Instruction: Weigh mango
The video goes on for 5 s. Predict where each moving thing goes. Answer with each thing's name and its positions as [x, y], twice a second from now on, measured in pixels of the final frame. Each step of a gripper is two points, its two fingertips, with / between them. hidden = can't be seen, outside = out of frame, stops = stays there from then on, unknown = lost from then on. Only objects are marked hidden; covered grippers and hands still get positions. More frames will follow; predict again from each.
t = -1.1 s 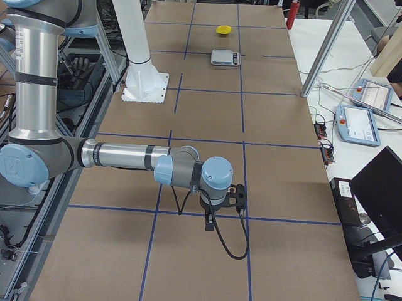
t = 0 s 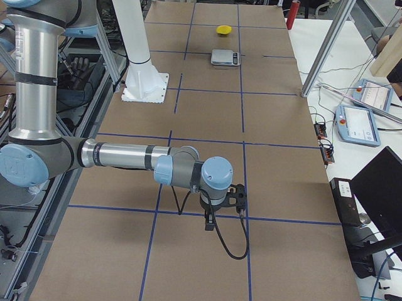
yellow mango: [224, 29] [224, 29] [224, 29] [224, 29] [223, 29] [223, 28] [222, 26] [223, 31] [225, 41] [227, 50] [227, 51]
right gripper: outside [229, 9]/[229, 6] [228, 18]/[228, 14] [226, 27]/[226, 24] [225, 31]/[225, 28] [224, 31]/[224, 28] [224, 29]/[224, 26] [225, 34]/[225, 31] [227, 45]/[227, 41] [229, 53]/[229, 50] [229, 55]/[229, 51]

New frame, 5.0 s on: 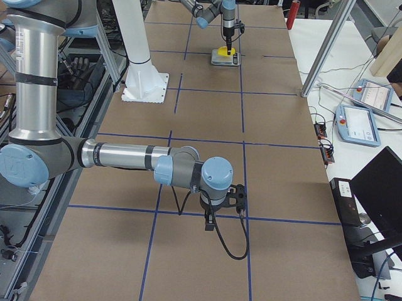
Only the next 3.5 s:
right gripper: [229, 55]/[229, 51] [230, 48]/[230, 43] [234, 35]/[234, 30] [241, 12]/[241, 8] outside outside outside outside

